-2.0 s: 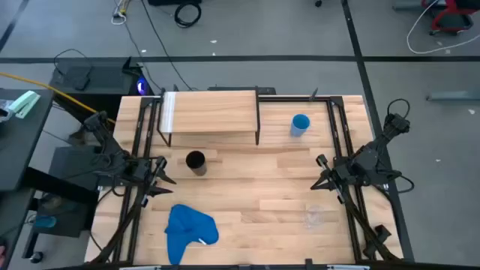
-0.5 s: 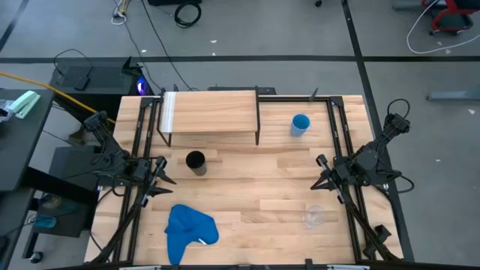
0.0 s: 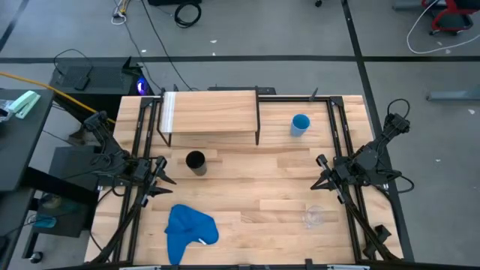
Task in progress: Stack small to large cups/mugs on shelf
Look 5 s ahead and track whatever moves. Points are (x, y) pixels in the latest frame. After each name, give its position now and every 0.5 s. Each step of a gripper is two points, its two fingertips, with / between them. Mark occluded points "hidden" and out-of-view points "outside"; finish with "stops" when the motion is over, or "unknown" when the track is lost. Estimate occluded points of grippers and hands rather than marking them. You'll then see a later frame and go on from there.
robot's left gripper: (176, 185)/(173, 192) (176, 184)/(173, 192) (176, 185)/(173, 192) (175, 183)/(171, 191) (166, 173)/(162, 181) (150, 147)/(146, 154) (138, 133)/(135, 139) (124, 117)/(123, 123) (112, 102)/(110, 107) (115, 97)/(113, 102) (127, 98)/(126, 102)
robot's right gripper: (310, 189)/(310, 188) (310, 189)/(310, 188) (310, 189)/(310, 188) (312, 186)/(312, 186) (314, 184)/(313, 183) (328, 165)/(328, 164) (341, 136)/(341, 135) (351, 123)/(351, 123) (356, 103)/(356, 102) (351, 89)/(351, 88) (331, 108)/(332, 108)

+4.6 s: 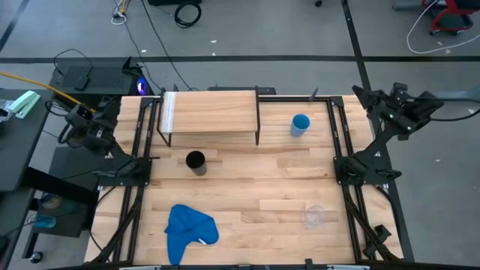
robot's left gripper: (118, 97)/(117, 101) (127, 98)/(126, 102) (129, 99)/(127, 104) (130, 102)/(129, 106) (136, 104)/(135, 109) (141, 108)/(140, 113) (144, 109)/(144, 113) stops
robot's right gripper: (352, 87)/(352, 87) (325, 116)/(325, 115) (331, 88)/(332, 88) (323, 94)/(324, 93) (320, 102)/(321, 102) (311, 118)/(316, 116) (306, 120)/(311, 118) (306, 123)/(310, 122) (305, 122)/(310, 120) (302, 121)/(307, 120) (300, 124)/(305, 123)

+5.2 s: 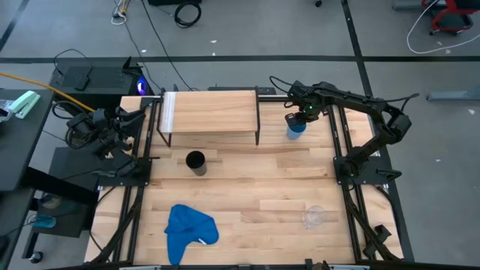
blue plastic cup: (296, 128) (295, 127) (286, 138) (277, 148) (246, 160) (237, 164) (226, 165) (227, 167) (229, 170) (227, 171) (226, 173)
robot's right gripper: (301, 124)/(305, 122) (302, 123)/(302, 123) (302, 129)/(302, 129) (284, 140)/(284, 140) (251, 150)/(251, 150) (240, 156)/(240, 156) (229, 157)/(229, 157) (230, 159)/(230, 159) (232, 163)/(232, 163) (232, 164)/(232, 164) (229, 167)/(230, 165)

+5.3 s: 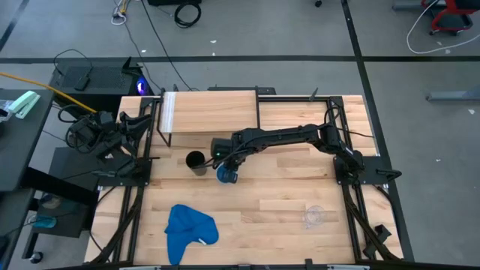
robot's right gripper: (228, 167)/(228, 165) (227, 166)/(228, 164) (225, 163)/(226, 159) (225, 162)/(226, 158) (225, 159)/(227, 155) (213, 161)/(213, 159) (209, 162)/(209, 162) (207, 159)/(207, 159) (204, 162)/(204, 162) (204, 162)/(205, 161) (235, 152)/(235, 151)

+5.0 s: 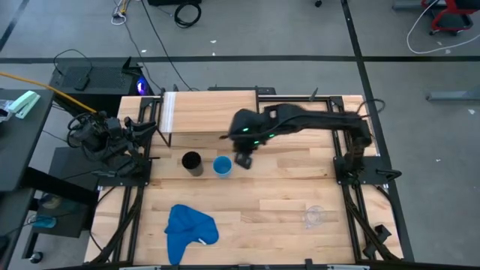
clear plastic cup: (313, 217) (313, 217) (313, 217) (314, 217) (314, 217) (314, 217) (307, 209) (300, 201) (293, 193) (272, 161) (251, 167)
robot's right gripper: (235, 152)/(235, 151) (289, 161)/(289, 160) (326, 196)/(327, 195) (324, 209)/(328, 206) (321, 210)/(325, 207) (321, 209)/(325, 206) (318, 210)/(322, 207) (319, 208)/(320, 208) (300, 189)/(300, 189) (279, 154)/(279, 154) (256, 157)/(256, 157)

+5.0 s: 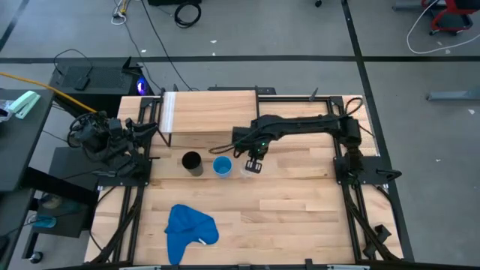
clear plastic cup: (251, 167) (245, 173) (232, 181) (220, 190) (214, 193) stops
robot's right gripper: (256, 157)/(256, 157) (249, 162)/(249, 162) (249, 167)/(249, 167) (227, 176)/(227, 176) (220, 185)/(220, 185) (218, 184)/(218, 183) (216, 183)/(217, 182) (216, 184)/(216, 181) (216, 184)/(216, 180) (218, 176)/(219, 172) (258, 153)/(259, 149)

